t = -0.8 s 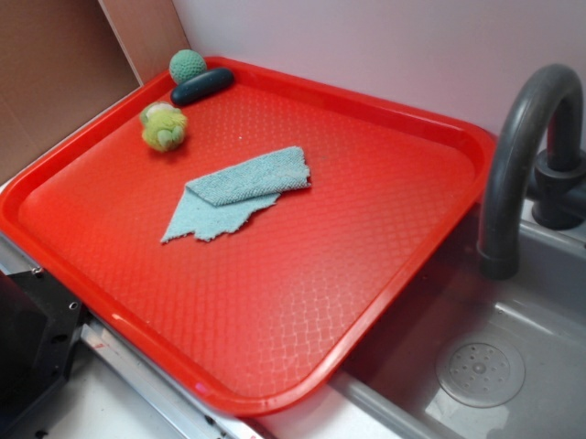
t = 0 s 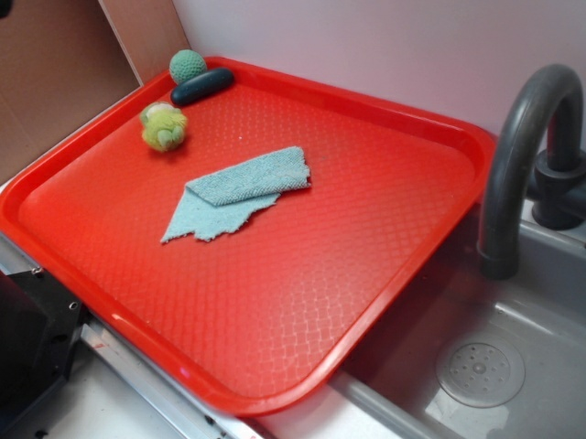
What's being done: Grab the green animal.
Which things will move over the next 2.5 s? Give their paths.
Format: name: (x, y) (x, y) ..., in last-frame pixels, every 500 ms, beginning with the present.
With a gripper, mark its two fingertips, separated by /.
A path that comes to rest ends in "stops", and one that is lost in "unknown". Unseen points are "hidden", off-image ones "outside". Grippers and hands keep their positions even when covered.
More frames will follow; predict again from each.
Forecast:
black robot gripper: outside outside outside (138, 125)/(180, 112) (154, 131)/(191, 119) (156, 134)/(188, 127)

